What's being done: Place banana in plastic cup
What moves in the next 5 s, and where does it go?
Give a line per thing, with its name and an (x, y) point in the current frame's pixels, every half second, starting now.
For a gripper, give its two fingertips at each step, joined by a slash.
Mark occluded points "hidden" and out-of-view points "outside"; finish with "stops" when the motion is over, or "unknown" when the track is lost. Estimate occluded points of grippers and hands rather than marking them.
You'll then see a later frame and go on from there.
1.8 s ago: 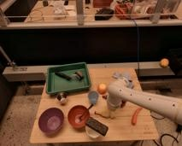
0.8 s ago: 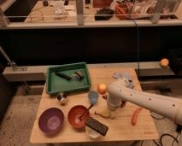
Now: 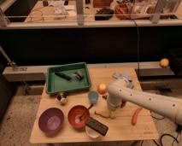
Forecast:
yellow banana: (105, 114) (105, 114) (105, 114) (105, 113) (105, 113) (105, 112) (105, 111) (102, 109) (99, 107) (97, 99) (96, 93)
robot's right gripper: (110, 117)/(107, 111) (113, 121)/(105, 106) (111, 120)/(102, 103) (108, 117)/(99, 100) (110, 117)/(102, 100) (111, 115)/(106, 102) (109, 110)/(108, 107) (109, 107)/(109, 106) (105, 103)/(105, 102) (104, 97)/(103, 96) (103, 89)/(102, 88)

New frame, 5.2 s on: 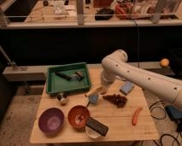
yellow banana: (95, 91) (95, 92) (94, 94) stops
robot's right gripper: (102, 89)/(102, 88) (103, 93)/(100, 85) (103, 100)/(98, 84) (101, 101)/(97, 85) (100, 100)/(93, 85) stops

